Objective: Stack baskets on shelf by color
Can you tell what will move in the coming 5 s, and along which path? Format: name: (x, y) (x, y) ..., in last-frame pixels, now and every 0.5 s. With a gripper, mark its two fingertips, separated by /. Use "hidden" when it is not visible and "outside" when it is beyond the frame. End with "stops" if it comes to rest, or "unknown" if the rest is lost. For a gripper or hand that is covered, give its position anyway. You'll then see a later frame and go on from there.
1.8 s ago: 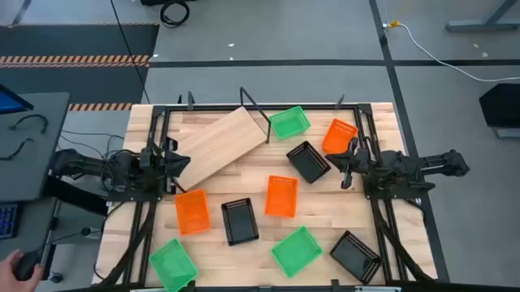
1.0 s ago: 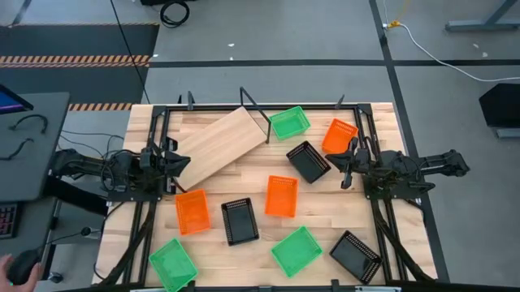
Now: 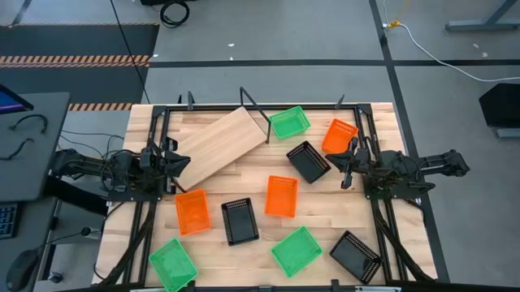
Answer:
robot's left gripper: (191, 158)/(191, 160) (193, 159)/(193, 161) (205, 149)/(207, 157) (221, 149)/(225, 162) (223, 150)/(227, 163) (223, 152)/(227, 165) (223, 154)/(227, 167) (222, 156)/(226, 169) (227, 173)/(227, 187) (239, 210)/(240, 225) (243, 236)/(245, 250)
robot's right gripper: (324, 155)/(325, 155) (330, 149)/(330, 149) (330, 143)/(332, 136) (328, 178)/(325, 164) (321, 186)/(317, 175) (319, 183)/(316, 173) (319, 184)/(316, 174) (318, 184)/(315, 174) (317, 183)/(314, 172) (321, 180)/(320, 169) (320, 172)/(322, 159)

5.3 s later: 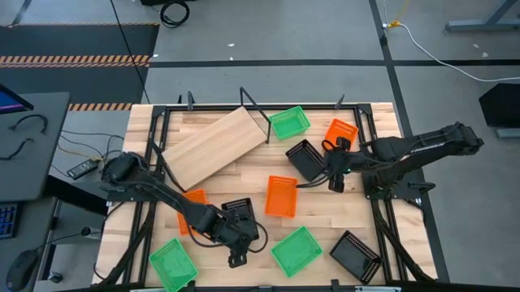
black plastic basket: (240, 221) (240, 221) (243, 210) (218, 166) (205, 165) (193, 167) (188, 165) stops
robot's left gripper: (245, 237)/(247, 251) (242, 236)/(243, 245) (247, 223)/(247, 224) (228, 181)/(228, 182) (210, 180)/(210, 180) (203, 181)/(203, 181) (199, 180)/(200, 181) (195, 177)/(198, 181) (192, 175)/(196, 180) (197, 173)/(202, 178) (233, 204)/(236, 211)

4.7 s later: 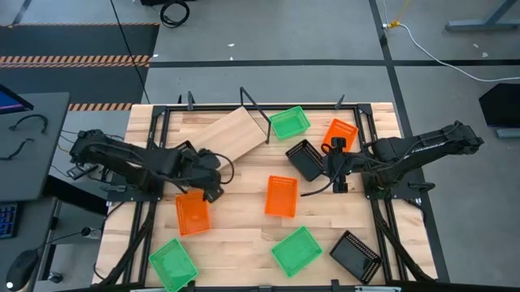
orange plastic basket: (281, 196) (281, 196) (281, 196) (281, 196) (281, 196) (276, 194) (271, 193) (246, 172) (232, 157) (219, 146) (219, 143)
robot's left gripper: (214, 175)/(218, 181) (229, 223)/(231, 230) (226, 231)/(229, 238) (220, 230)/(223, 236) (226, 221)/(229, 227) (226, 222)/(229, 228) (225, 223)/(228, 230) (226, 219)/(228, 225) (210, 180)/(213, 187) (203, 154)/(208, 161) (204, 154)/(209, 161)
robot's right gripper: (321, 173)/(321, 160) (321, 173)/(321, 160) (321, 185)/(319, 172) (310, 209)/(305, 196) (288, 227)/(284, 214) (281, 211)/(279, 203) (279, 211)/(279, 210) (256, 188)/(256, 188) (244, 174)/(244, 173) (230, 161)/(229, 161) (229, 156)/(229, 155)

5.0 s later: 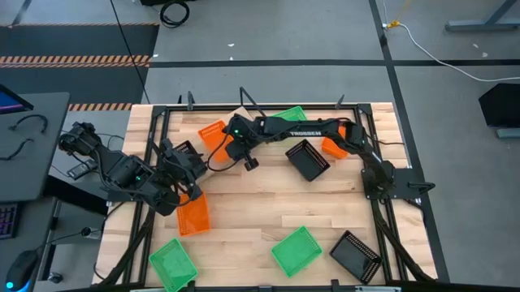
robot's left gripper: (204, 154)/(209, 161) (205, 148)/(210, 154) (206, 150)/(211, 156) (206, 150)/(211, 156) (206, 150)/(211, 156) (206, 150)/(210, 157) (211, 175)/(213, 182) (209, 212)/(210, 219) (204, 226)/(206, 233) (202, 230)/(204, 237) (194, 243)/(196, 250)
robot's right gripper: (229, 156)/(229, 155) (228, 162)/(227, 161) (227, 162)/(226, 159) (225, 161)/(223, 157) (225, 161)/(223, 157) (230, 161)/(225, 152) (266, 173)/(262, 163) (290, 182)/(288, 172) (310, 189)/(308, 179) (309, 199)/(306, 189) (309, 213)/(305, 203)

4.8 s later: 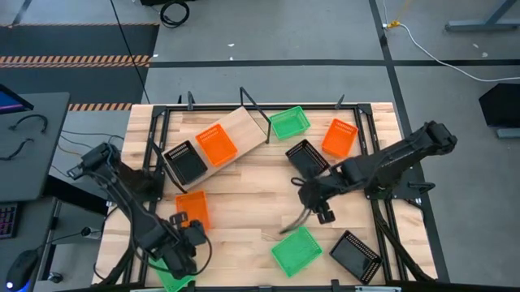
green plastic basket: (173, 265) (173, 265) (173, 265) (172, 265) (171, 266) (171, 266) (195, 239) (230, 192) (251, 169) (256, 175) (258, 175)
robot's left gripper: (194, 242)/(196, 249) (185, 257)/(187, 264) (191, 273)/(194, 279) (189, 280)/(197, 290) (182, 286)/outside outside (198, 262)/(198, 262) (238, 210)/(238, 210) (253, 190)/(253, 191) (257, 190)/(260, 198) (243, 172)/(246, 180)
robot's right gripper: (306, 210)/(302, 199) (307, 209)/(305, 198) (310, 202)/(308, 191) (307, 194)/(304, 183) (306, 194)/(304, 183) (306, 194)/(304, 183) (306, 193)/(304, 183) (315, 181)/(313, 170) (329, 171)/(330, 160) (319, 178)/(318, 167) (297, 198)/(295, 187)

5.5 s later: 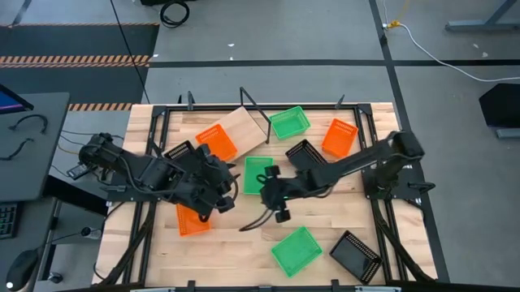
green plastic basket: (258, 175) (258, 175) (260, 170) (262, 158) (257, 140) (253, 131) (252, 131) (251, 131) (249, 131) (246, 130) (245, 129)
robot's right gripper: (261, 203)/(259, 192) (258, 196)/(257, 187) (266, 188)/(266, 187) (271, 175)/(271, 175) (264, 157)/(264, 157) (261, 144)/(261, 144) (255, 141)/(255, 140) (256, 146)/(256, 146) (256, 145)/(255, 142) (255, 144)/(254, 144) (254, 142)/(252, 138)

